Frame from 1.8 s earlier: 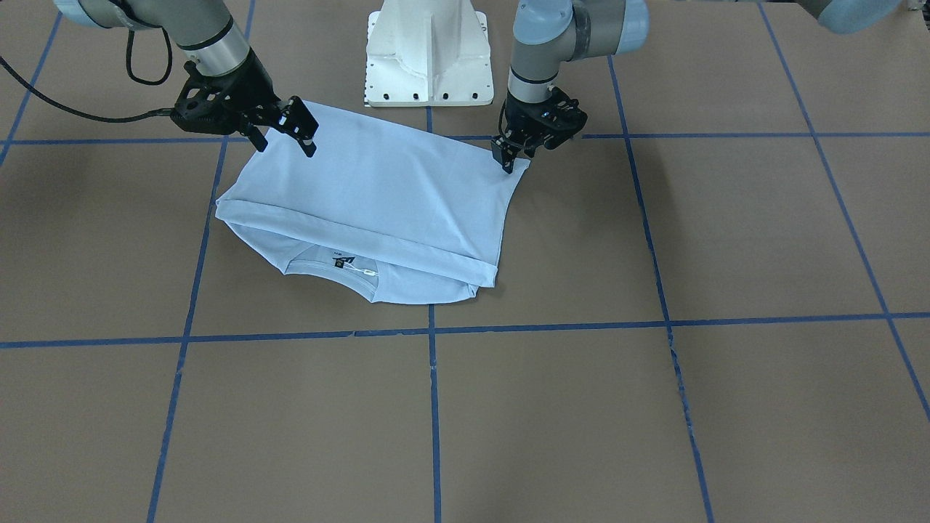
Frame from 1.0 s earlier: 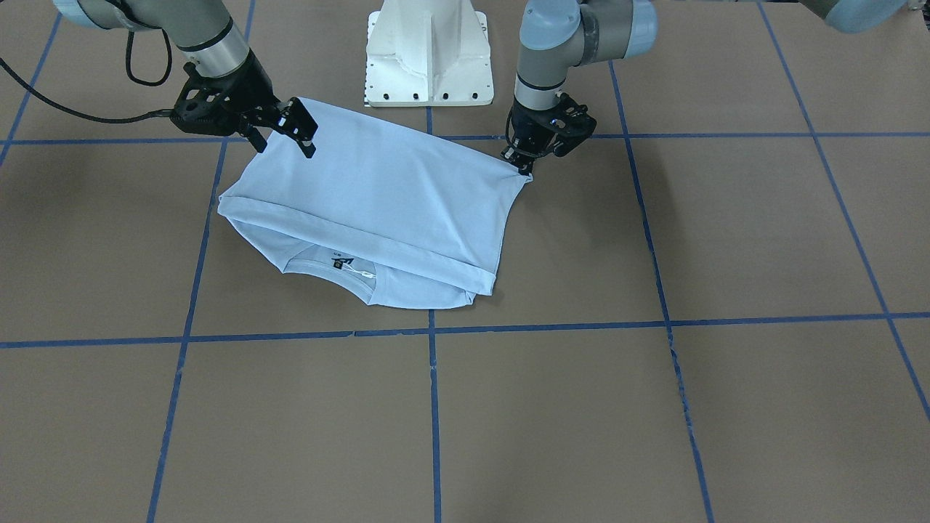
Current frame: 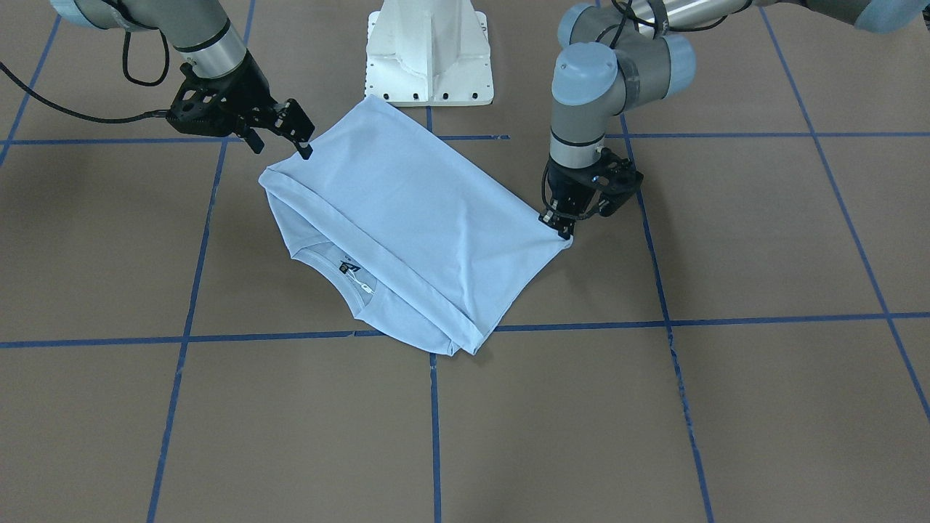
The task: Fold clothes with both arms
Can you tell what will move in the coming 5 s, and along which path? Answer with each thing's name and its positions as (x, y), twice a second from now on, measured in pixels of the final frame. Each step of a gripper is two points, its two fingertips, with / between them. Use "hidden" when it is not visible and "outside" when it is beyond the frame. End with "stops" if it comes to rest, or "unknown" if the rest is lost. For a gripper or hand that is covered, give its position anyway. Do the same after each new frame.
light blue T-shirt: (410, 227) (414, 251) (419, 275) (421, 289) stops
robot's left gripper: (572, 274)/(572, 274) (563, 344)/(563, 345) (529, 397)/(528, 398) (519, 421)/(518, 422) (587, 432)/(544, 444) (637, 365)/(583, 376) (624, 295)/(570, 300) (619, 279)/(567, 283) stops
robot's right gripper: (307, 158)/(262, 153) (305, 160)/(261, 155) (305, 161)/(261, 155) (306, 161)/(262, 155) (310, 164)/(265, 158) (347, 182)/(301, 177) (380, 186)/(330, 187) (396, 167)/(349, 177) (393, 166)/(353, 178) (386, 169)/(361, 177) (377, 173)/(369, 176)

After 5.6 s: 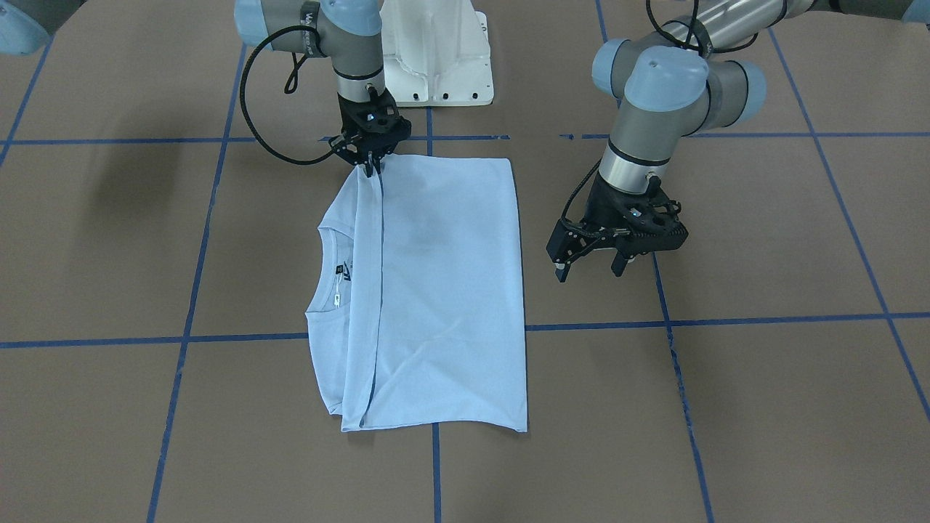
robot's right gripper: (374, 174)/(369, 176) (360, 178)/(359, 178) (323, 172)/(322, 172) (334, 186)/(299, 191) (363, 211)/(313, 219) (347, 213)/(297, 219) (344, 213)/(295, 219) (345, 209)/(296, 215) (332, 218)/(283, 223) (298, 237)/(245, 242) (326, 243)/(272, 251)

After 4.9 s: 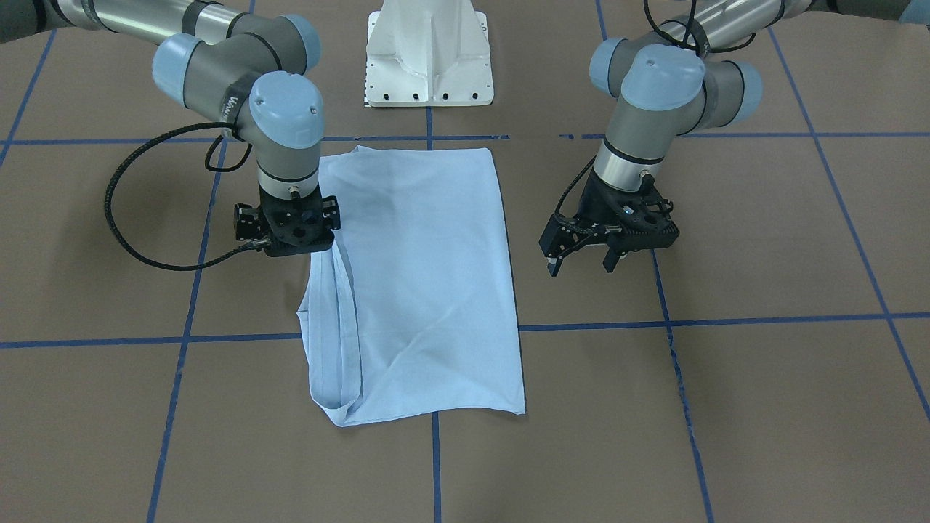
robot's left gripper: (605, 271)/(554, 274) (606, 271)/(555, 274) (606, 272)/(555, 275) (604, 273)/(553, 276) (596, 268)/(545, 270) (583, 255)/(534, 256) (539, 212)/(496, 220) (502, 164)/(466, 177) (501, 148)/(470, 164) (494, 151)/(474, 162) (488, 153)/(476, 159)
robot's right gripper: (318, 241)/(263, 248) (357, 264)/(304, 272) (346, 272)/(295, 278) (332, 279)/(279, 284) (309, 286)/(255, 291) (329, 281)/(273, 290) (343, 241)/(286, 253) (332, 202)/(275, 210) (341, 191)/(285, 199) stops

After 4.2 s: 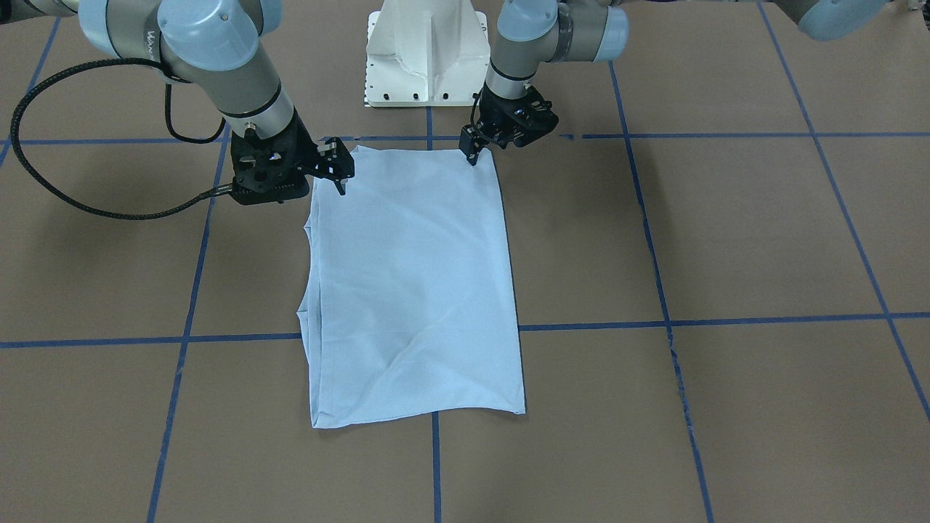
robot's left gripper: (500, 148)/(471, 163) (491, 152)/(474, 161) (484, 154)/(480, 157) (477, 143)/(477, 143) (476, 136)/(476, 136) stops
robot's right gripper: (342, 191)/(286, 199) (340, 192)/(285, 200) (338, 193)/(282, 200) (335, 191)/(280, 196) (369, 167)/(320, 160) (382, 155)/(340, 140) (368, 158)/(329, 140) (366, 161)/(328, 143) (373, 165)/(334, 148) stops

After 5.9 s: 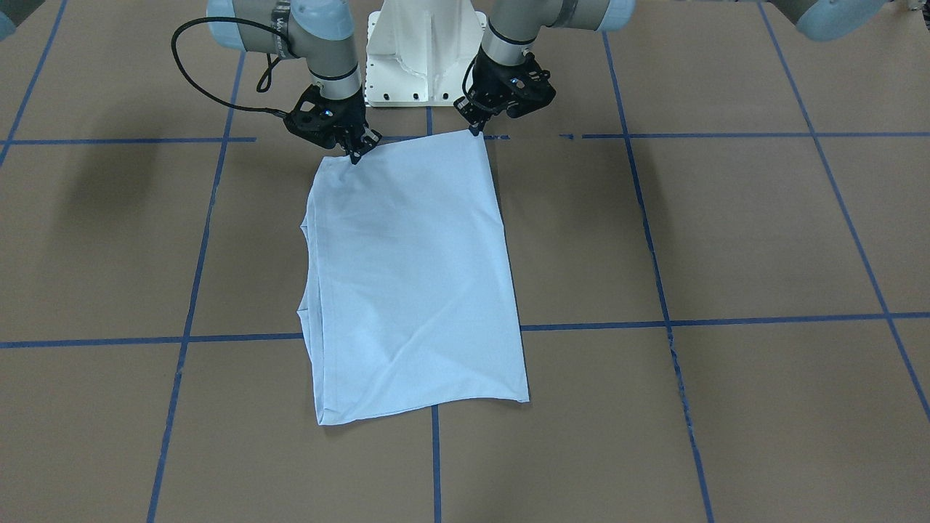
light blue T-shirt: (413, 279) (415, 257) (418, 235) (420, 214) (422, 225) (425, 236) (427, 246) (430, 255) (433, 264) stops
robot's left gripper: (474, 134)/(474, 134) (473, 133)/(473, 134) (475, 124)/(475, 124) (482, 71)/(482, 72) (481, 65)/(481, 65) (498, 113)/(497, 113) (503, 162)/(503, 162) (516, 261)/(516, 261) (550, 299)/(521, 313) (585, 292)/(539, 310) (617, 291)/(571, 306)
robot's right gripper: (358, 163)/(352, 160) (357, 163)/(355, 162) (360, 147)/(359, 147) (363, 94)/(361, 94) (371, 97)/(370, 97) (362, 155)/(360, 155) (363, 202)/(361, 201) (375, 287)/(372, 285) (386, 341)/(346, 321) (396, 318)/(347, 297) (404, 279)/(354, 261)

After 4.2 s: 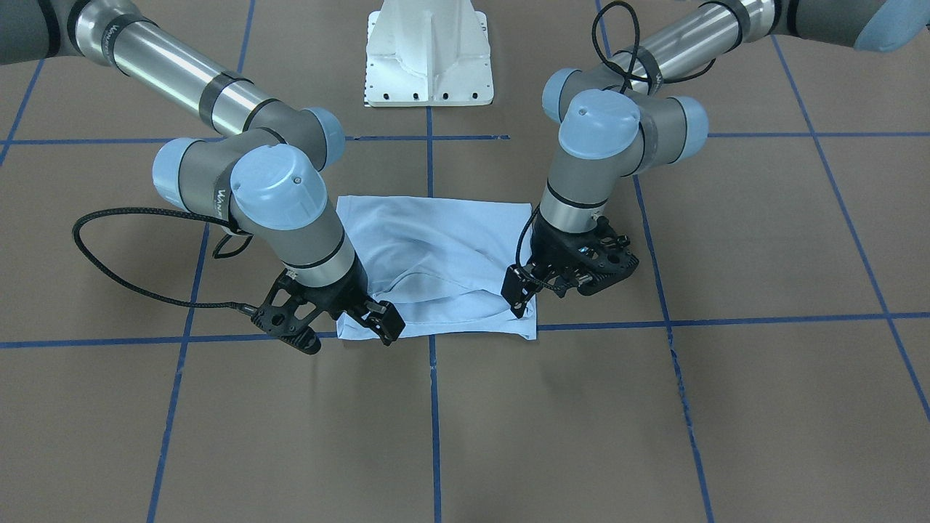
robot's left gripper: (561, 295)/(521, 313) (609, 291)/(562, 307) (619, 291)/(572, 306) (619, 291)/(572, 306) (620, 291)/(574, 306) (619, 290)/(573, 306) (619, 290)/(572, 306) (620, 291)/(574, 306) (620, 290)/(573, 306) (619, 291)/(573, 306) (627, 292)/(579, 306)
robot's right gripper: (391, 335)/(343, 313) (399, 295)/(349, 275) (405, 275)/(356, 257) (390, 278)/(340, 264) (372, 288)/(320, 276) (367, 294)/(315, 283) (363, 298)/(310, 287) (378, 277)/(326, 267) (366, 288)/(314, 277) (345, 314)/(292, 303) (311, 343)/(251, 335)

